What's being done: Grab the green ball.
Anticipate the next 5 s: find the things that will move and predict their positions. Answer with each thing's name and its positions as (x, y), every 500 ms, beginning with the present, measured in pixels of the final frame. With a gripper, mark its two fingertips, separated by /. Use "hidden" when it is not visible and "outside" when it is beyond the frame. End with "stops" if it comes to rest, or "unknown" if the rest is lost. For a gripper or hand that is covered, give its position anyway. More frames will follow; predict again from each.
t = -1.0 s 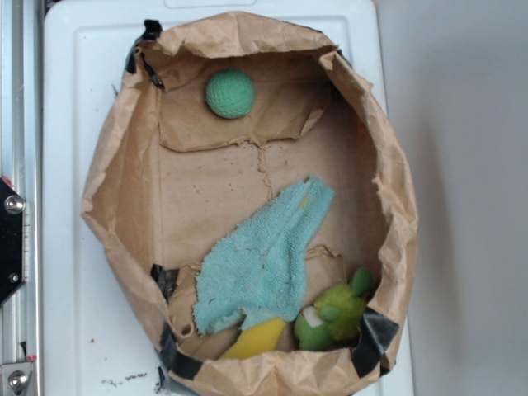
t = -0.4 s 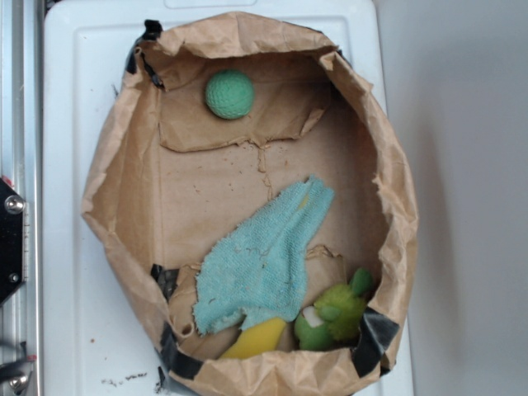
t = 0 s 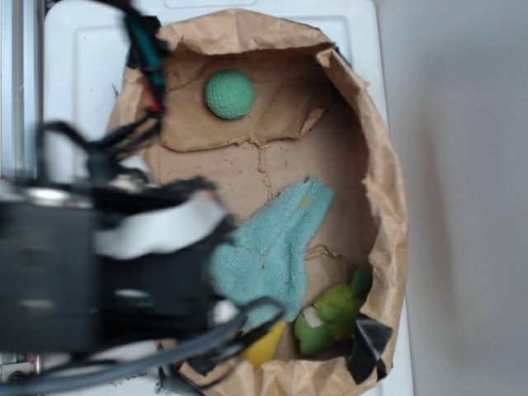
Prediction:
robot's right gripper: (197, 183)/(244, 269) (304, 137)/(371, 192) (237, 99)/(311, 142) (236, 87)/(311, 127) (236, 87)/(312, 127) (258, 107)/(328, 132) (258, 102)/(323, 126) (232, 87)/(299, 112) (223, 77)/(292, 96) (221, 83)/(290, 94) (227, 85)/(275, 94)

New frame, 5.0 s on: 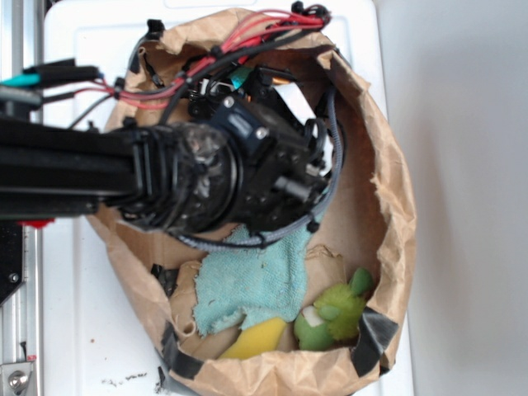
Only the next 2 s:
green ball: (237, 90) (231, 92) hidden hidden (238, 153)
robot's right gripper: (227, 85)/(275, 94) (228, 90)/(265, 101) (262, 104)/(292, 128) (290, 132)/(316, 166) (272, 132)/(298, 171)

